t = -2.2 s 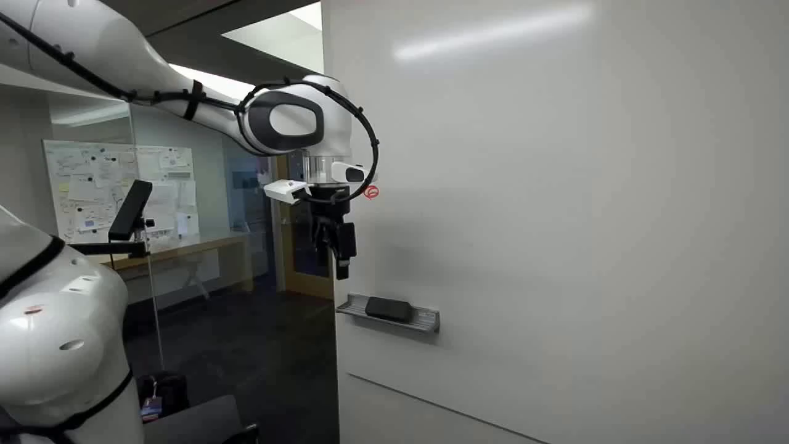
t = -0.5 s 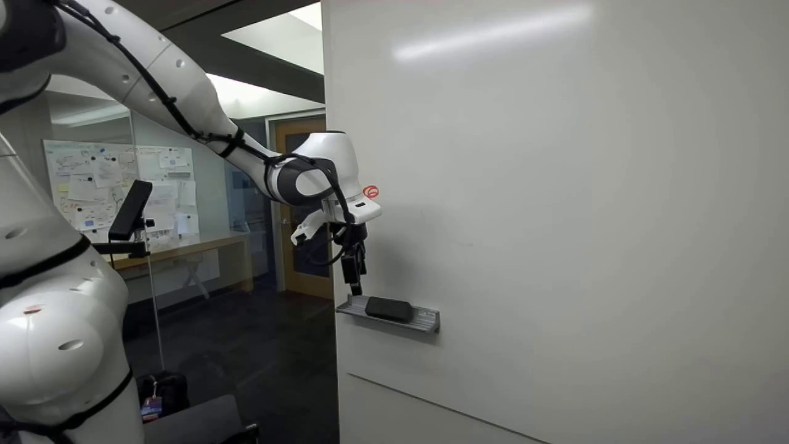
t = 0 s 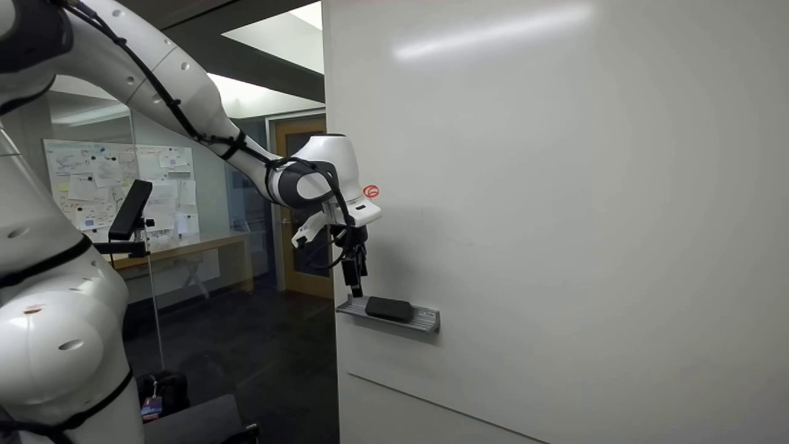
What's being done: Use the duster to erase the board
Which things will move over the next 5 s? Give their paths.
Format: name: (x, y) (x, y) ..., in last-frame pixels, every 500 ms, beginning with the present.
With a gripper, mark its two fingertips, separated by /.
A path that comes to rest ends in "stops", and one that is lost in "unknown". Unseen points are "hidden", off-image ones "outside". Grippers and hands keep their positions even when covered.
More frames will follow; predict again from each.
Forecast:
gripper: (360, 295)/(364, 275) (365, 291)/(373, 267) (353, 296)/(366, 269) (347, 301)/(360, 273) (350, 300)/(361, 272) (353, 297)/(361, 269) (358, 304)/(366, 276) (360, 301)/(368, 273) (365, 299)/(372, 272) (368, 306)/(377, 279) (372, 301)/(381, 277)

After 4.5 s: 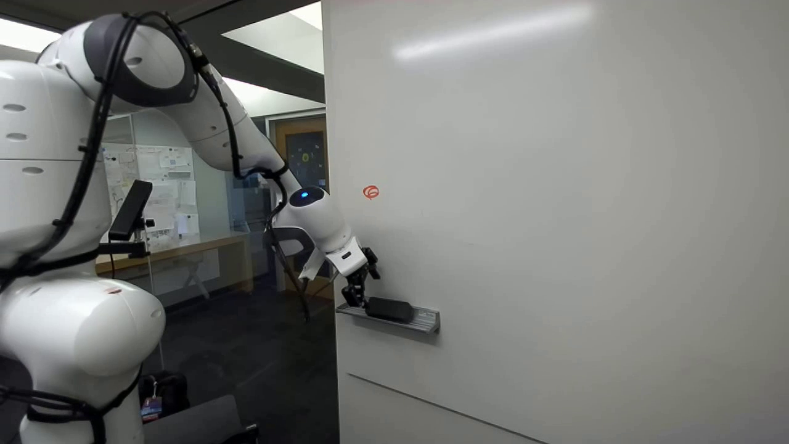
black duster: (390, 310) (390, 310) (390, 310) (390, 310) (390, 310) (391, 311) (394, 307) (407, 277) (421, 247) (417, 213) (386, 184)
gripper: (368, 306)/(377, 279) (372, 301)/(381, 277) (372, 309)/(382, 285) (378, 315)/(387, 291) (387, 323)/(395, 302) (391, 322)/(396, 306) (394, 319)/(398, 302) (395, 299)/(397, 282) (423, 260)/(424, 242) (425, 224)/(424, 205) (376, 192)/(373, 173)

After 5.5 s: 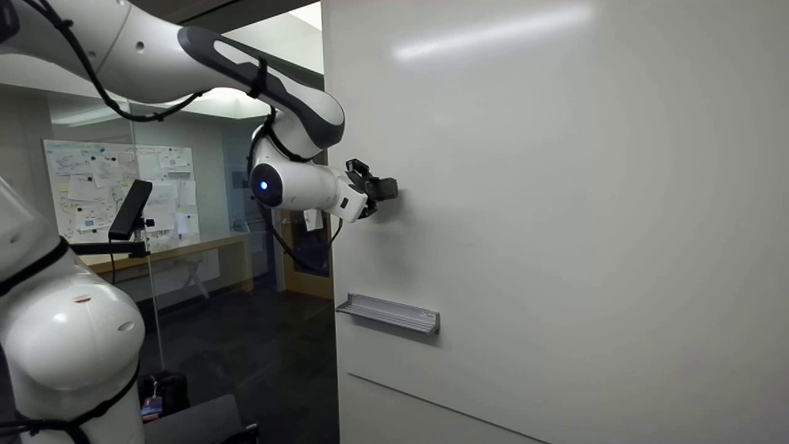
black duster: (378, 190) (380, 195) (383, 189) (387, 181) (386, 182) (379, 188) (371, 201) (365, 210) (368, 206) (369, 197) (365, 195)
gripper: (379, 201)/(375, 183) (382, 207)/(378, 189) (385, 198)/(381, 181) (389, 192)/(385, 175) (388, 193)/(384, 175) (381, 198)/(378, 181) (369, 213)/(367, 196) (366, 220)/(365, 204) (369, 217)/(366, 201) (372, 204)/(367, 187) (366, 200)/(363, 183)

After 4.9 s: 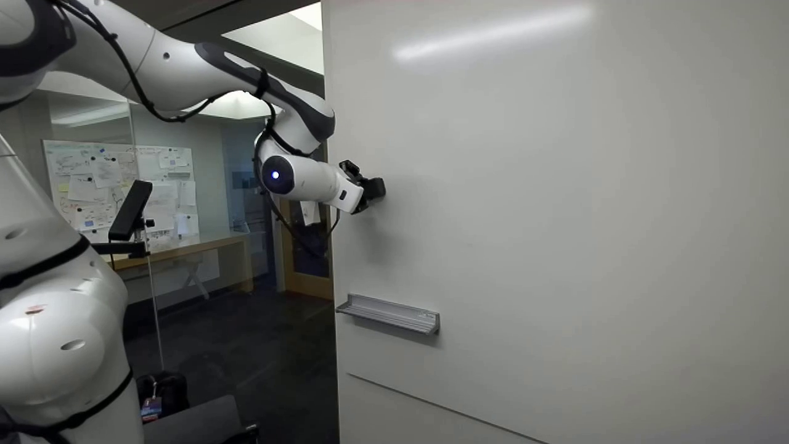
black duster: (366, 191) (360, 204) (363, 233) (366, 263) (368, 278) (375, 290) (380, 299) (384, 302) (386, 303) stops
gripper: (369, 200)/(365, 183) (361, 212)/(360, 196) (368, 244)/(370, 227) (366, 279)/(371, 262) (367, 287)/(373, 271) (374, 297)/(380, 281) (381, 312)/(388, 296) (385, 313)/(391, 297) stops

